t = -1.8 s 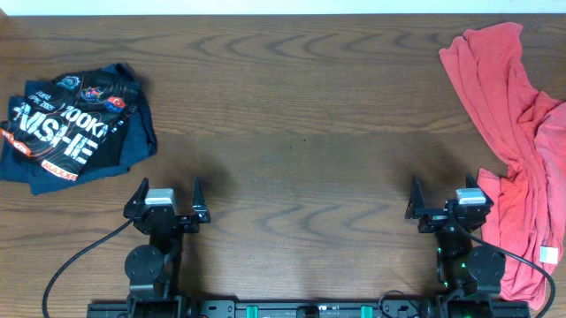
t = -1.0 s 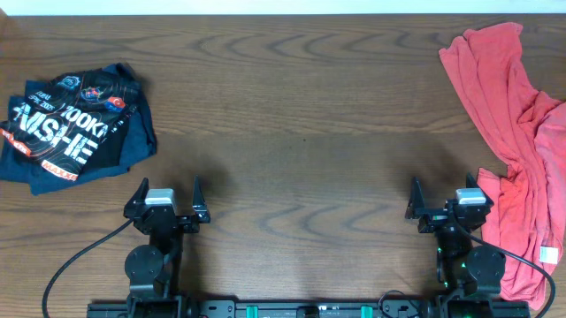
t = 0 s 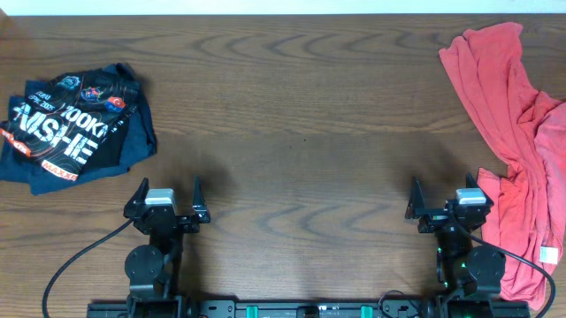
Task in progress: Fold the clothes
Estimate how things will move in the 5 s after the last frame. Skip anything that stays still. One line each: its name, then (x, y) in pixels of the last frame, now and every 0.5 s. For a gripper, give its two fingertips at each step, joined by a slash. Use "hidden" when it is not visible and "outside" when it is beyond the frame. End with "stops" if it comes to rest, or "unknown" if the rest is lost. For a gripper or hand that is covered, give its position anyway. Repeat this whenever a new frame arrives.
red t-shirt: (520, 152) (520, 152) (520, 152) (519, 152) (516, 152) (513, 152) (481, 143) (441, 132) (432, 131) stops
robot's left gripper: (145, 182)/(192, 181) (152, 191)/(196, 187) (155, 175)/(198, 170) (167, 175)/(209, 170) (168, 175)/(209, 171) (168, 175)/(209, 171) (167, 173)/(209, 168) (166, 167)/(208, 162) (179, 157)/(219, 156) (260, 161)/(294, 164) (309, 161)/(339, 166)
robot's right gripper: (414, 178)/(464, 175) (421, 181)/(470, 184) (425, 162)/(474, 166) (447, 177)/(489, 190) (475, 185)/(504, 201) (486, 187)/(486, 187) (366, 139)/(366, 139) (298, 113)/(315, 105) (387, 112)/(430, 117) (424, 140)/(468, 153) (423, 143)/(467, 157)

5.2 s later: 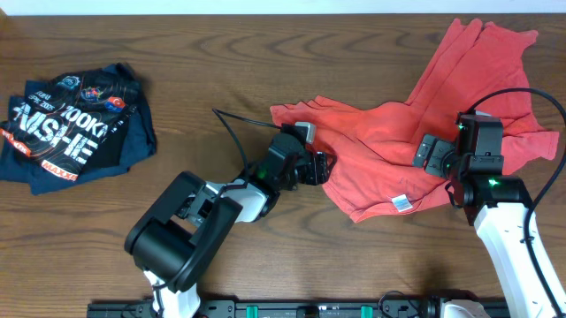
red t-shirt: (432, 131) (399, 123) (367, 115) (341, 109) (341, 109) (341, 109) (338, 115) stops
robot's left gripper: (319, 157)/(338, 160) (303, 148)/(303, 148) (187, 86)/(215, 73) (268, 160)/(296, 150) (271, 174)/(301, 165) (269, 178)/(300, 169) (259, 176)/(289, 166) (246, 178)/(275, 165) (275, 193)/(307, 189) (304, 191)/(333, 196) (310, 182)/(334, 188)
robot's right gripper: (423, 144)/(467, 158) (423, 146)/(467, 160) (423, 148)/(467, 162) (407, 156)/(444, 160) (369, 158)/(399, 152) (377, 155)/(380, 154) (324, 194)/(324, 194) (317, 211)/(324, 205) (346, 172)/(378, 160) (358, 167)/(391, 160) (359, 167)/(391, 160)

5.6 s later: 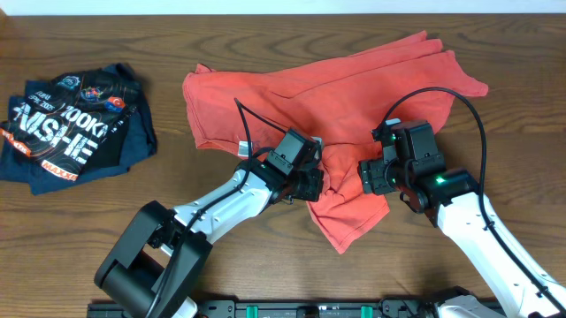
red t-shirt: (337, 117) (327, 119) (298, 124) (291, 126) (291, 127) (299, 138) (298, 139) (294, 135) stops
robot's left gripper: (323, 186)/(323, 186) (258, 176)/(259, 175) (204, 168)/(204, 167) (197, 168)/(198, 168) stops
robot's right gripper: (359, 170)/(391, 162) (386, 161)/(422, 161) (421, 148)/(457, 156) (426, 118)/(458, 128) (427, 125)/(429, 126) (447, 160)/(449, 160) (441, 114)/(455, 119) (426, 153)/(457, 166) (432, 141)/(456, 152) (432, 145)/(449, 154) (434, 144)/(449, 152)

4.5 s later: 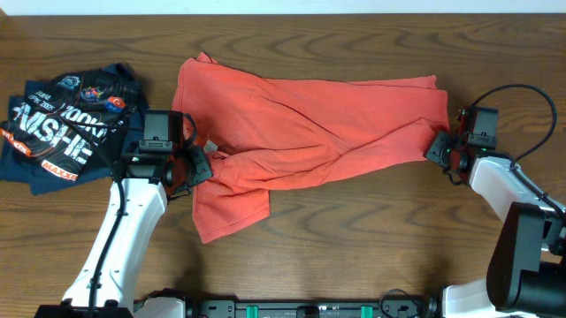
red t-shirt: (294, 135) (294, 135) (294, 135) (294, 135) (302, 132) (323, 134) (346, 160) (347, 151) (336, 61) (334, 39) (338, 107)
robot's left gripper: (197, 168)/(198, 167) (197, 168)/(198, 167) (197, 168)/(198, 167) (197, 168)/(198, 167) (194, 159)/(195, 159) (155, 124)/(156, 123) (118, 110)/(119, 110) (161, 56)/(162, 55) outside (202, 56)/(202, 55) (225, 171)/(226, 171)
robot's right gripper: (431, 144)/(449, 154) (435, 143)/(450, 151) (441, 141)/(444, 142) (441, 143)/(441, 143) (490, 120)/(490, 120) (553, 112)/(553, 112) outside (553, 69)/(553, 69) outside (552, 45)/(552, 45) (511, 161)/(511, 161)

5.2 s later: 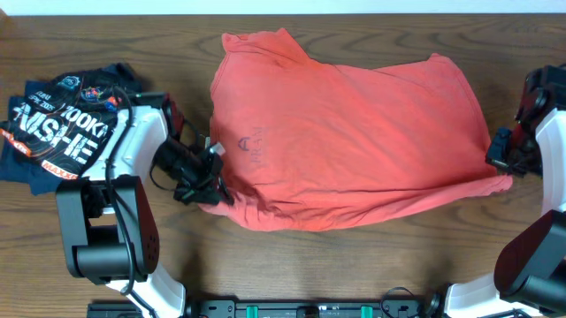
red t-shirt: (341, 138) (341, 135) (336, 130) (333, 126) stops
robot's left gripper: (230, 206)/(231, 206) (219, 197)/(220, 197) (212, 161)/(213, 161) (209, 148)/(210, 147) (213, 143)/(213, 143) (205, 146)/(220, 138) (206, 165)/(223, 155) (211, 188)/(232, 178) (239, 173)/(260, 172) (268, 164)/(290, 174) (274, 169)/(295, 179)
robot's right gripper: (507, 173)/(507, 173) (516, 183)/(516, 183) (512, 165)/(512, 165) (496, 152)/(496, 152) (497, 139)/(497, 139) (487, 138)/(495, 143) (476, 157)/(488, 164) (464, 175)/(475, 182) stops

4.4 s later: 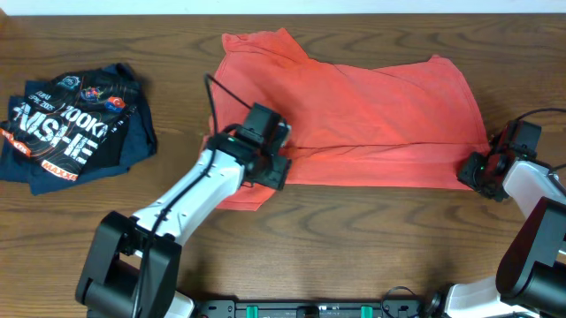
robot's left gripper: (265, 166)/(288, 175) (272, 165)/(293, 175) (282, 170)/(299, 180) (283, 172)/(284, 173) (281, 150)/(282, 151) (278, 172)/(280, 173) (277, 174)/(279, 176) (272, 137)/(273, 137) (275, 104)/(285, 109) (253, 110)/(277, 121) (268, 131)/(295, 145)

